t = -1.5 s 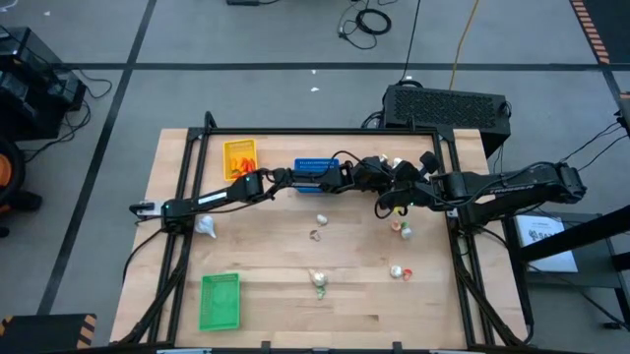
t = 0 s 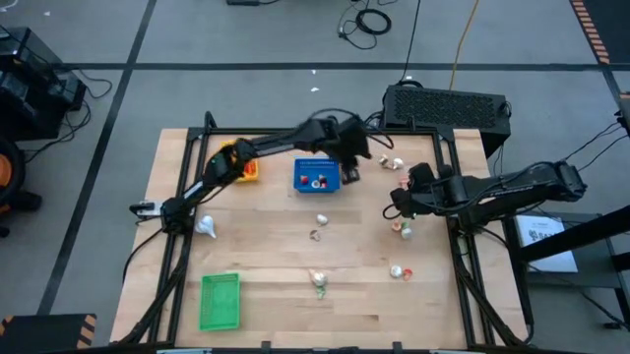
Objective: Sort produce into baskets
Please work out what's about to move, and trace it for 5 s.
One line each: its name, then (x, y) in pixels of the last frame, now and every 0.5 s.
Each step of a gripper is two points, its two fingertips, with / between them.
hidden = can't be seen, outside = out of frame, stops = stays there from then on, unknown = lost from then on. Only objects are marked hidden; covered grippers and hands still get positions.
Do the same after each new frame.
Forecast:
red-capped toy mushroom: (405, 183) hidden hidden hidden hidden hidden hidden (324, 170) hidden (305, 170) (304, 170)
robot's left gripper: (355, 159)/(356, 164) (315, 141)/(316, 146) (308, 178)/(309, 183) (287, 182)/(288, 188) (270, 162)/(271, 168) (271, 166)/(272, 172) (272, 171)/(273, 177) (272, 178)/(273, 183) (265, 179)/(267, 184) (257, 175)/(258, 181) (257, 175)/(258, 181)
robot's right gripper: (409, 176)/(409, 176) (417, 167)/(417, 167) (409, 168)/(409, 168) (399, 179)/(401, 178) (395, 180)/(406, 177) (397, 187)/(407, 183) (396, 186)/(397, 186) (336, 177)/(338, 176) (311, 174)/(316, 170) (323, 172)/(328, 166) (363, 168)/(370, 163)

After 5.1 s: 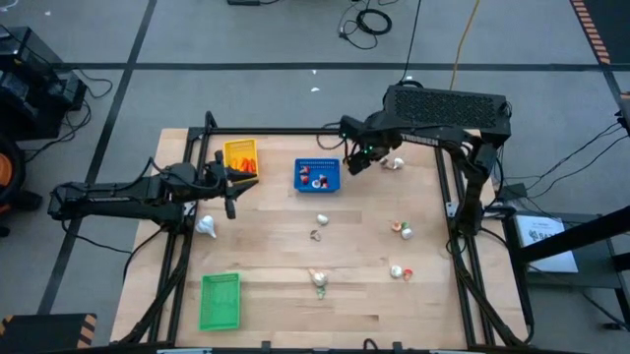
pink-capped toy mushroom: (396, 226) (396, 226) (396, 226) (396, 226) (396, 226) hidden hidden hidden hidden (313, 172) (313, 172)
robot's right gripper: (366, 163)/(373, 159) (370, 157)/(380, 151) (383, 211)/(392, 202) (391, 223)/(398, 212) (395, 230)/(402, 221) (385, 220)/(385, 220) (320, 179)/(320, 179) (316, 163)/(317, 161) (312, 172)/(316, 165) (306, 229)/(306, 221) (312, 234)/(311, 226)

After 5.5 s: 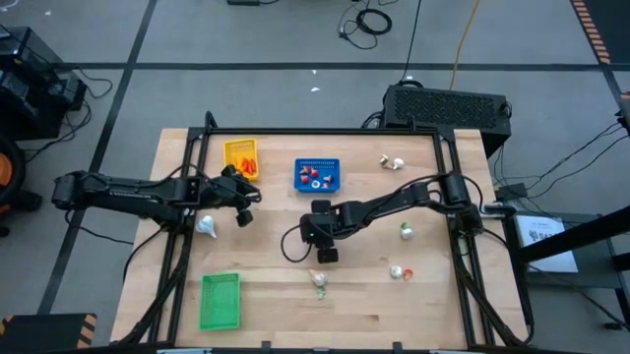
robot's left gripper: (259, 191)/(261, 196) (259, 191)/(261, 196) (259, 191)/(261, 196) (259, 191)/(261, 196) (259, 191)/(261, 196) (269, 195)/(270, 200) (261, 205)/(261, 211) (261, 220)/(259, 226) (271, 222)/(269, 228) (275, 223)/(274, 229) (278, 222)/(278, 228)
robot's right gripper: (314, 238)/(313, 230) (314, 237)/(314, 230) (311, 231)/(311, 231) (306, 197)/(306, 197) (314, 169)/(315, 168) (314, 171)/(316, 166) (319, 205)/(320, 198) (320, 276)/(317, 268) (318, 307)/(312, 301) (324, 298)/(316, 291) (324, 294)/(315, 286)

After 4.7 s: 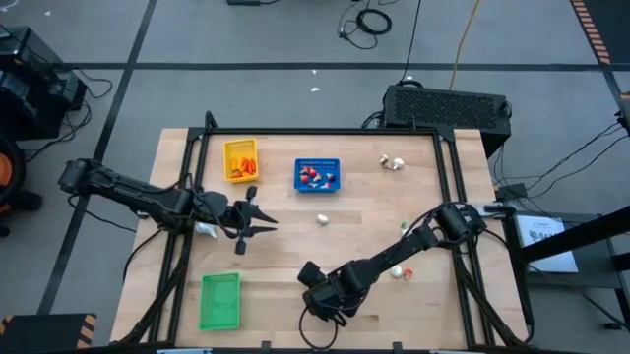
robot's left gripper: (278, 223)/(277, 230) (277, 223)/(276, 229) (278, 221)/(277, 227) (278, 221)/(277, 227) (269, 205)/(270, 210) (269, 205)/(269, 210) (272, 204)/(273, 210) (279, 212)/(278, 218) (277, 214)/(277, 220) (279, 213)/(278, 219) (278, 207)/(278, 213)
robot's right gripper: (323, 294)/(314, 287) (325, 294)/(316, 287) (322, 296)/(314, 290) (317, 293)/(315, 290) (308, 250)/(307, 247) (313, 181)/(314, 178) (319, 175)/(320, 167) (351, 194)/(353, 186) (357, 201)/(359, 192) (370, 177)/(375, 170) (378, 163)/(389, 155)

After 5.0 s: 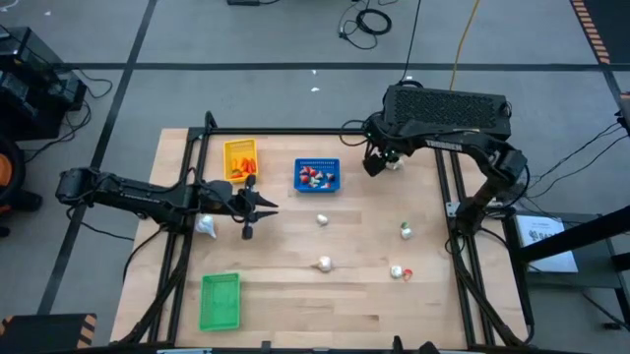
dark brown toy mushroom: (388, 165) hidden (386, 174) hidden hidden hidden hidden hidden hidden (323, 182) (323, 182)
robot's right gripper: (378, 163)/(389, 155) (378, 170)/(389, 163) (378, 178)/(387, 172) (378, 183)/(388, 178) (381, 182)/(384, 180) (359, 177)/(359, 177) (330, 172)/(330, 171) (326, 175)/(330, 170) (360, 165)/(368, 159) (375, 157)/(386, 151) (376, 196)/(385, 187)

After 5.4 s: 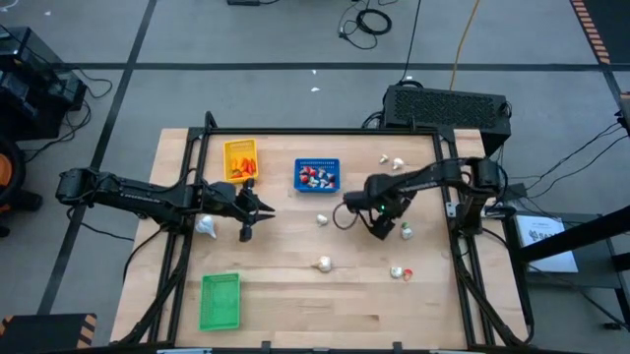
orange-red toy mushroom: (408, 274) (408, 274) hidden hidden hidden hidden hidden hidden (313, 169) (313, 171) (315, 174)
robot's right gripper: (394, 223)/(402, 212) (401, 243)/(412, 234) (405, 285)/(410, 271) (409, 282)/(409, 267) (407, 277)/(407, 264) (416, 267)/(416, 266) (382, 255)/(382, 254) (313, 192)/(313, 192) (314, 159)/(314, 159) (315, 161)/(315, 161) (335, 172)/(338, 166)

